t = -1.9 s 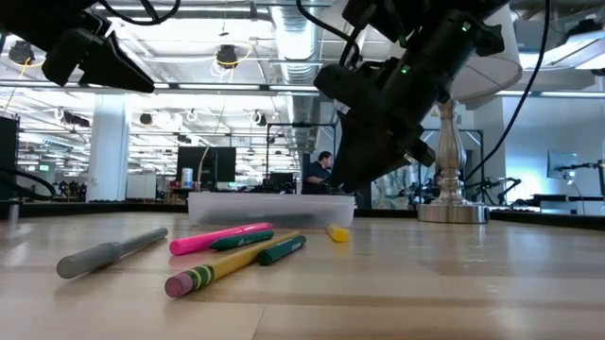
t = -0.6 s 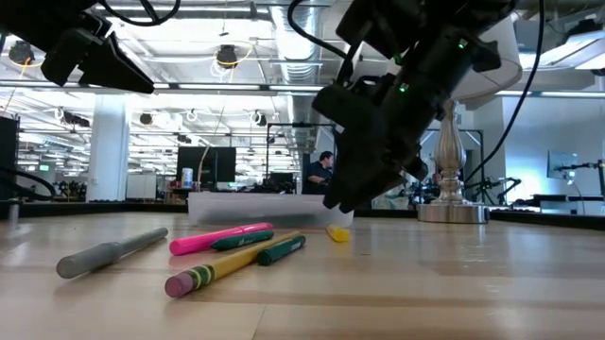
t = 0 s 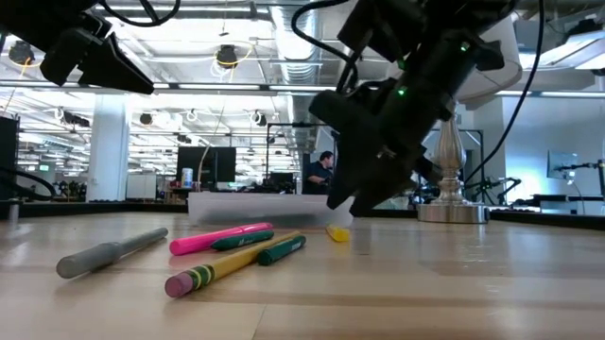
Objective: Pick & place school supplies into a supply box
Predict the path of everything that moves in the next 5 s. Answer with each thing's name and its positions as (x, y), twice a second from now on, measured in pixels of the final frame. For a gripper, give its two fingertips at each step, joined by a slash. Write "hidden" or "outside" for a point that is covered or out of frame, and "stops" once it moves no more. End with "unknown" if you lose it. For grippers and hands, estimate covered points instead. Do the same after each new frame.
yellow highlighter: (337, 232) (338, 231) (358, 232) (377, 232) (396, 232) (395, 232) (394, 232) (388, 232) stops
robot's right gripper: (332, 206)/(351, 213) (324, 228)/(340, 232) (353, 246)/(363, 248) (391, 250)/(392, 249) (408, 244)/(406, 243) (405, 243)/(402, 242) (398, 238)/(396, 237) (387, 232)/(385, 232) (367, 226)/(366, 226) (374, 228)/(371, 228) (383, 238)/(377, 236)

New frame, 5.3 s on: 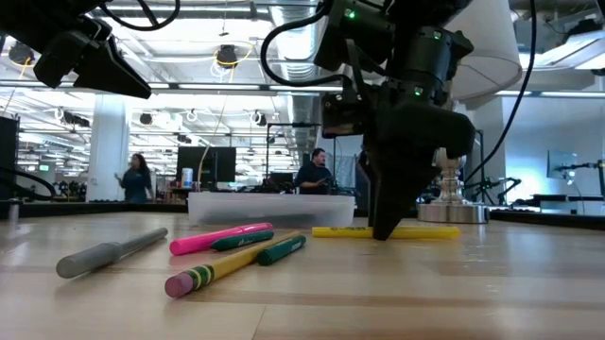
yellow highlighter: (386, 232) (386, 232) (387, 232) (354, 205) (312, 178) (290, 168) hidden hidden hidden hidden hidden
yellow pencil with eraser: (233, 263) (233, 263) (233, 263) (233, 263) (233, 263) (233, 263) (233, 263) (233, 263) (232, 263) (244, 264) (248, 264)
robot's left gripper: (150, 91)/(150, 95) (150, 91)/(150, 95) (150, 91)/(150, 95) (150, 91)/(150, 95) (150, 91)/(150, 95) (150, 91)/(150, 95) (150, 91)/(150, 95) (149, 97)/(148, 102) (152, 101)/(149, 106) (172, 93)/(159, 99) (148, 131)/(113, 132)
robot's right gripper: (390, 254)/(384, 251) (395, 254)/(392, 252) (394, 251)/(394, 251) (360, 215)/(359, 214) (301, 172)/(301, 171) (284, 168)/(284, 168) (279, 166)/(281, 164) (278, 157)/(277, 154) (297, 129)/(296, 129) (355, 75)/(351, 76) (403, 40)/(396, 41)

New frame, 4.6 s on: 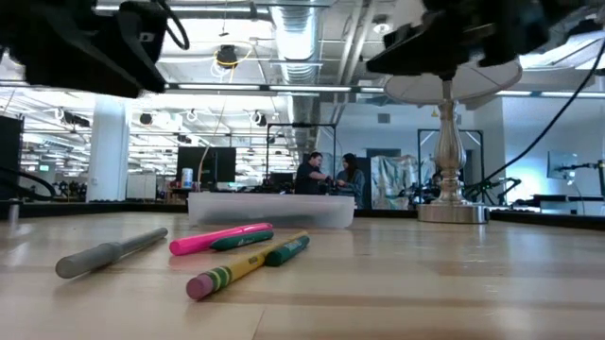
gray pen: (112, 252) (112, 252) (112, 252) (132, 251) (151, 249) (154, 248) (141, 248) (125, 248) (123, 251) (127, 253) (129, 253)
robot's left gripper: (165, 87)/(145, 92) (151, 153)/(115, 156) (169, 217)/(133, 219) (161, 247)/(128, 247) (120, 268)/(102, 270) (84, 282)/(63, 286) (83, 263)/(58, 267) (109, 242)/(70, 247) (131, 249)/(90, 255) (122, 272)/(82, 280) (109, 277)/(86, 282)
robot's right gripper: (370, 66)/(365, 67) (404, 38)/(397, 40) (402, 39)/(395, 40) (402, 39)/(395, 41) (404, 43)/(396, 45) stops

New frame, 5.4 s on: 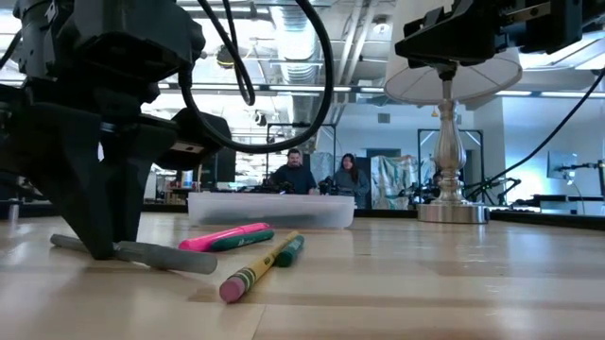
gray pen: (136, 253) (107, 244) (141, 211) (181, 193) (227, 186) (272, 179) hidden hidden hidden hidden hidden
green crayon: (242, 240) (242, 240) (254, 241) (261, 241) (263, 241) stops
robot's left gripper: (95, 281)/(87, 282) (88, 248)/(84, 249) (135, 217)/(131, 218) (203, 170)/(201, 172) (263, 161)/(262, 162) (275, 178)/(275, 179) (258, 182)/(258, 185) (253, 164)/(249, 169) (184, 129)/(169, 133) (153, 148)/(136, 155) (155, 143)/(139, 149)
robot's right gripper: (405, 46)/(397, 48) (405, 47)/(398, 49) (406, 49)/(399, 51) (406, 50)/(399, 52) (406, 50)/(399, 53) (411, 62)/(404, 64) (411, 61)/(404, 64) (409, 62)/(402, 64) (371, 73)/(365, 75) (327, 140)/(318, 141) (295, 200)/(285, 199)

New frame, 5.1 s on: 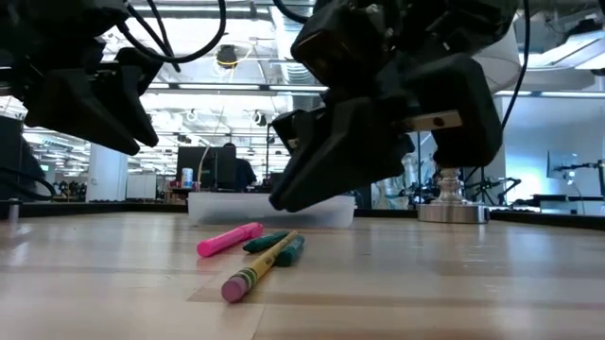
green crayon: (289, 250) (289, 250) (289, 250) (308, 250) (403, 250) (459, 250) hidden hidden hidden hidden hidden
yellow pencil with eraser: (260, 265) (259, 265) (259, 265) (280, 265) (384, 261) (445, 259) (442, 259) stops
robot's left gripper: (155, 143)/(139, 150) (155, 143)/(138, 150) (155, 143)/(138, 150) (154, 145)/(137, 152) (150, 150)/(133, 157) (147, 153)/(131, 160) (146, 154)/(130, 162) (138, 169)/(122, 177) (143, 167)/(127, 175) (154, 158)/(138, 170) (160, 152)/(144, 164)
robot's right gripper: (288, 202)/(279, 201) (282, 200)/(275, 200) (287, 210)/(280, 210) (275, 240)/(269, 239) (304, 258)/(297, 257) (332, 204)/(325, 205) (500, 185)/(498, 186) outside outside outside outside

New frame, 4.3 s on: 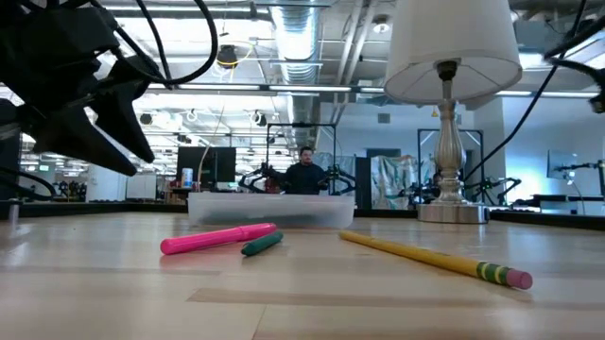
robot's left gripper: (151, 160)/(135, 171) (161, 152)/(145, 164) (159, 153)/(143, 164) (158, 154)/(142, 165) (158, 154)/(142, 165) (158, 154)/(142, 165) (158, 154)/(141, 165) (157, 154)/(141, 165) (157, 153)/(141, 164) stops

